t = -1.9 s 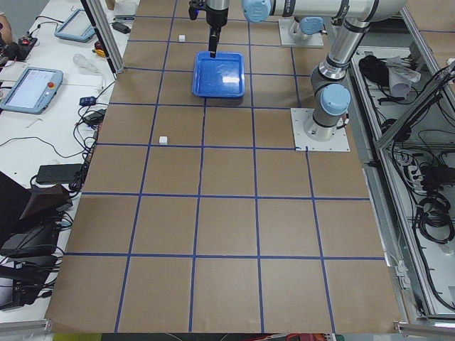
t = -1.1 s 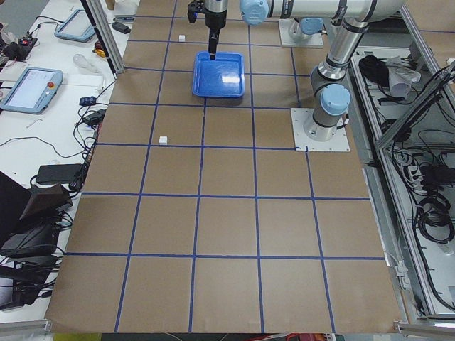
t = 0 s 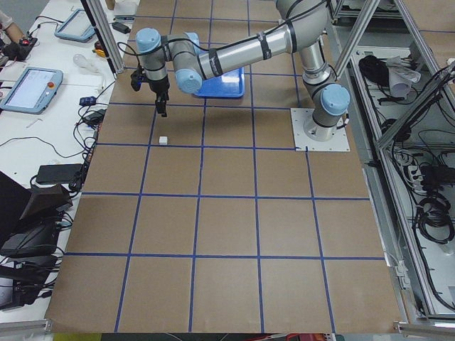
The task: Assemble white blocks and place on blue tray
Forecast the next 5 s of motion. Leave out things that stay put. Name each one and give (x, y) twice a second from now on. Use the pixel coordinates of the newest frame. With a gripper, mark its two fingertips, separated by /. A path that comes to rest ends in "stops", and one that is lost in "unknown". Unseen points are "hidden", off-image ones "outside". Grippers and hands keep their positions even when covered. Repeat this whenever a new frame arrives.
small white block: (164, 141) (164, 141) (164, 141) (164, 140) (165, 137) (176, 119) (190, 99) (206, 76) (215, 71) (218, 76) (220, 78)
robot's left gripper: (162, 124)/(164, 109) (159, 144)/(161, 129) (162, 146)/(165, 131) (163, 145)/(164, 135) (163, 142)/(164, 136) (168, 129)/(169, 123) (192, 102)/(193, 96) (207, 74)/(208, 69) (215, 75)/(214, 70) (217, 79)/(217, 75) (220, 79)/(219, 75)
robot's right gripper: outside outside (200, 4)/outside (196, 15)/(185, 9) (194, 22)/(180, 18) (192, 27)/(179, 23) (191, 28)/(177, 25) (189, 31)/(175, 28) (191, 32)/(177, 31) stops

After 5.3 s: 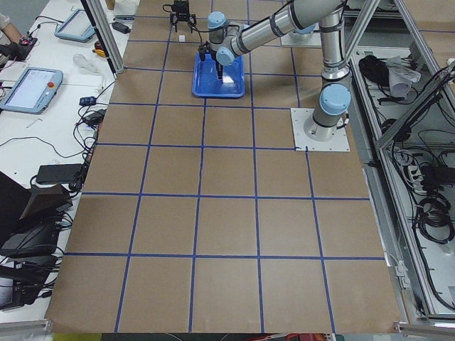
small white block: (182, 38) (182, 38) (182, 38) (182, 38) (183, 38) (185, 35) (188, 31) hidden hidden hidden hidden
robot's left gripper: (220, 79)/(220, 74) (221, 81)/(219, 70) (213, 84)/(212, 72) (217, 87)/(216, 81) (218, 85)/(218, 84) (216, 82)/(216, 81) (217, 81)/(217, 81) (219, 80)/(219, 80) stops
robot's right gripper: (192, 35)/(177, 34) (191, 37)/(177, 36) (191, 38)/(178, 37) (190, 39)/(179, 39) (187, 40)/(182, 40) (189, 37)/(183, 37) (193, 32)/(187, 31) (205, 36)/(199, 36) (213, 49)/(207, 48) (219, 58)/(213, 57) (222, 63)/(216, 63)

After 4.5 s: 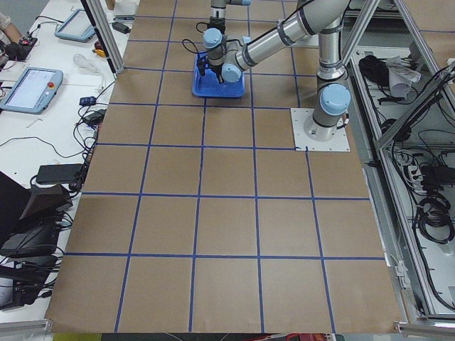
robot's right gripper: (220, 58)/(213, 58) (223, 64)/(216, 63) (224, 68)/(218, 68) (225, 71)/(219, 71) (224, 72)/(218, 72) (224, 72)/(217, 72) (224, 72)/(217, 72) (224, 73)/(218, 73) (223, 73)/(217, 73) (225, 73)/(216, 73) (227, 71)/(213, 71)

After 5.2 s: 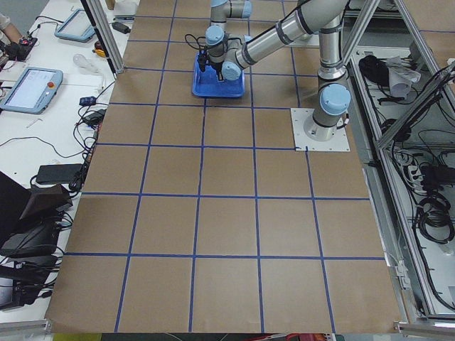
robot's left gripper: (221, 80)/(221, 80) (219, 79)/(219, 79) (218, 78)/(218, 78) (220, 80)/(220, 80) (221, 81)/(221, 81) (221, 81)/(221, 81) (221, 81)/(221, 80) (222, 80)/(222, 80) (218, 79)/(218, 79) (209, 79)/(209, 79) (211, 64)/(211, 61)
robot's right gripper: (226, 69)/(211, 68) (223, 61)/(208, 58) (221, 46)/(210, 40) (216, 20)/(212, 13) (217, 6)/outside outside outside stops

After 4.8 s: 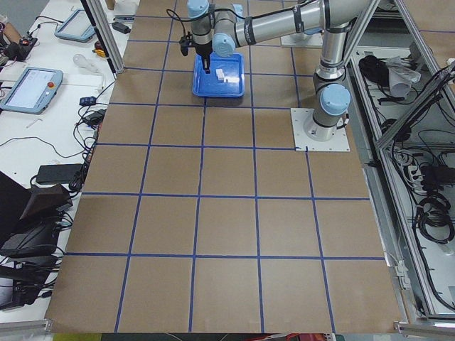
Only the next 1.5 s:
robot's left gripper: (209, 70)/(209, 69) (211, 61)/(211, 53) (212, 59)/(213, 45) (208, 61)/(209, 47)

